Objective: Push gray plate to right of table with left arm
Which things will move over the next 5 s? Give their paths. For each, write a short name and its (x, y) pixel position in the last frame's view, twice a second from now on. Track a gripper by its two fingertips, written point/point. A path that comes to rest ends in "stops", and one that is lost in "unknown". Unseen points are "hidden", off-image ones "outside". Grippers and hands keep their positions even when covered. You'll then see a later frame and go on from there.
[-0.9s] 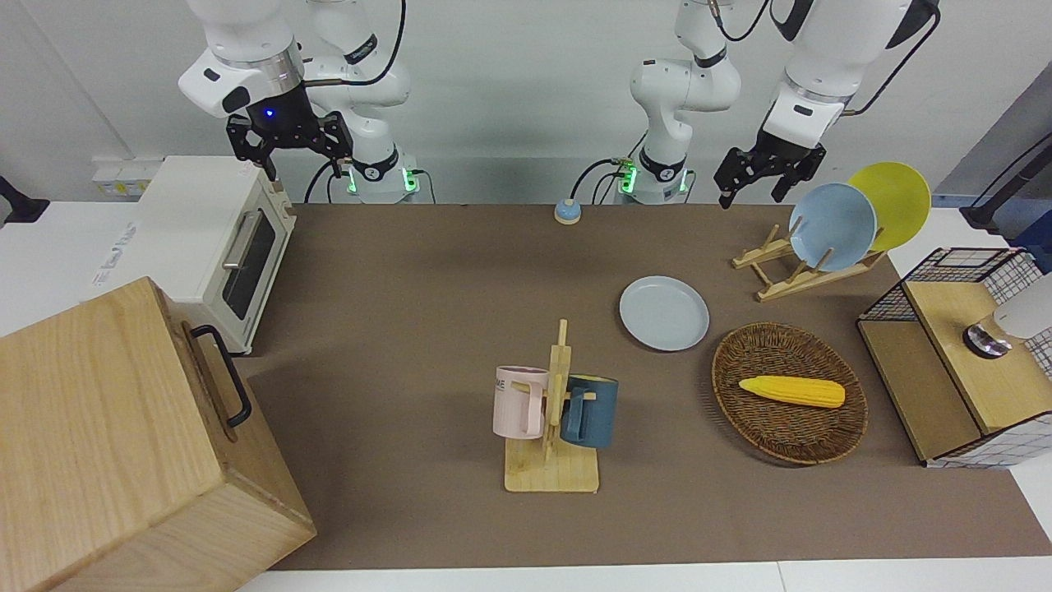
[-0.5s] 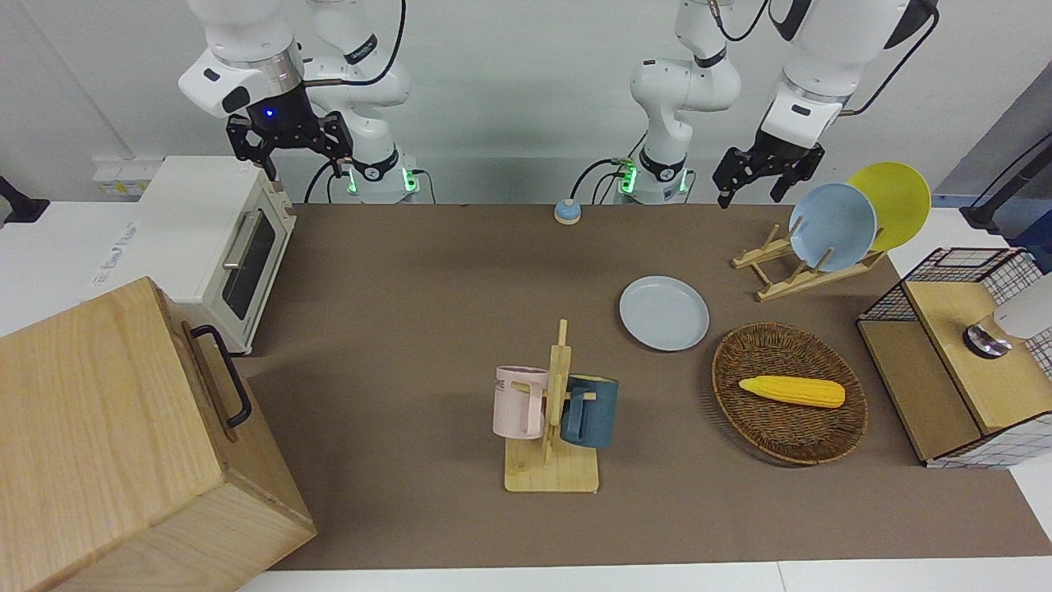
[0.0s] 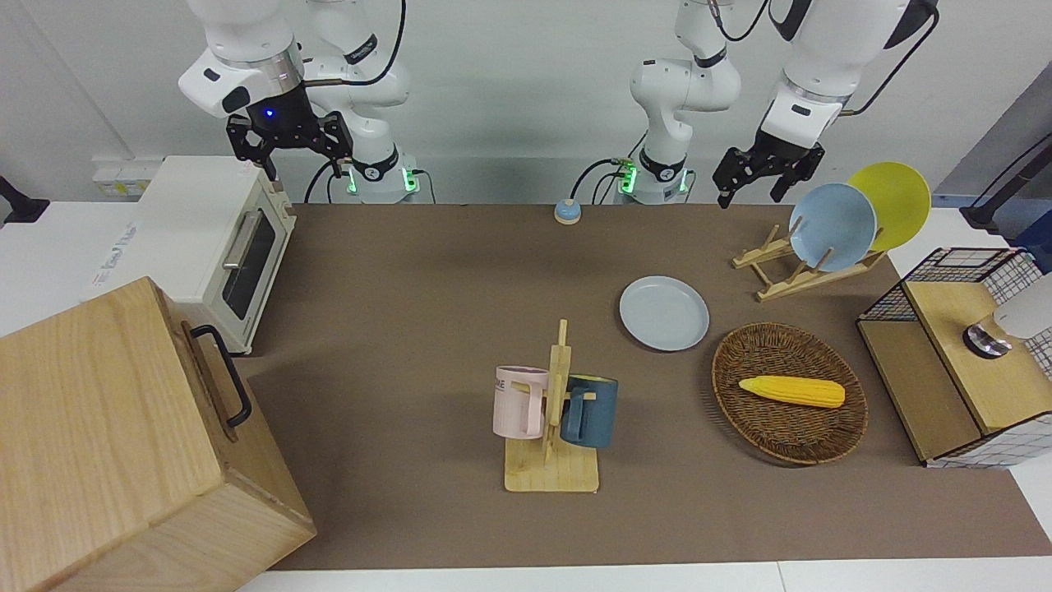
gray plate: (664, 312) (664, 312) (664, 312) (664, 312) (664, 312) (664, 312) (664, 312) (659, 315) (656, 316) (624, 313) (593, 310)
robot's left gripper: (725, 204)/(773, 197) (725, 204)/(773, 197) (715, 235)/(760, 227) (709, 258)/(750, 250) (698, 273)/(737, 266) (688, 301)/(718, 294) (688, 304)/(711, 298) (695, 305)/(696, 305) (691, 306)/(693, 306) (662, 305)/(663, 305) (629, 303)/(630, 303)

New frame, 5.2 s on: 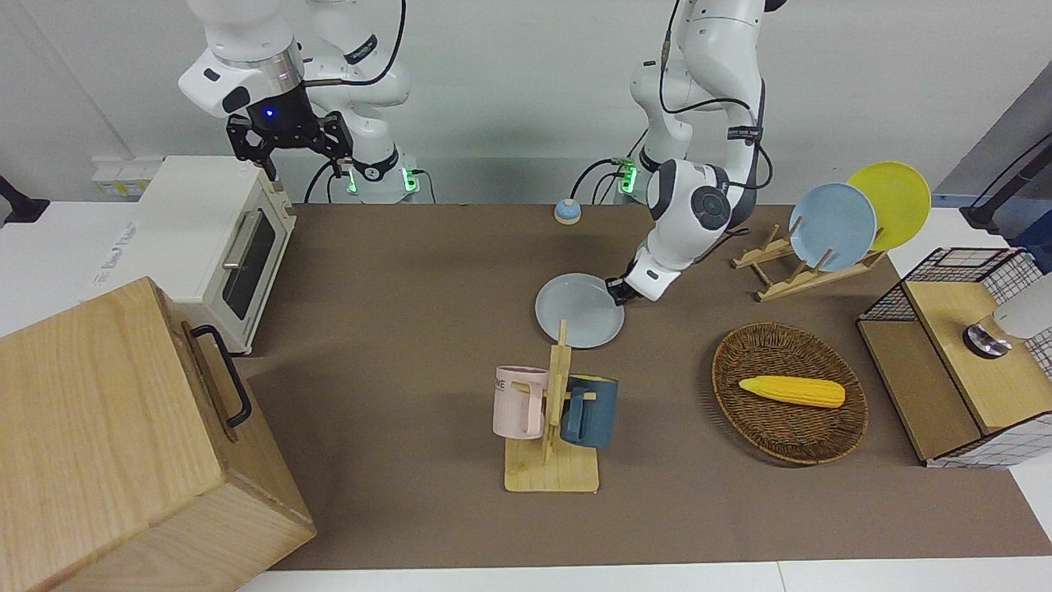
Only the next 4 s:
gray plate: (580, 309) (537, 309) (500, 304) (469, 303) (447, 303) stops
robot's left gripper: (613, 302)/(615, 302) (560, 297)/(561, 297) (532, 292)/(533, 291) (510, 292)/(511, 292) (489, 292)/(491, 292) (468, 287)/(493, 285) (508, 274)/(548, 269) (625, 262)/(670, 257) (710, 238)/(757, 235)

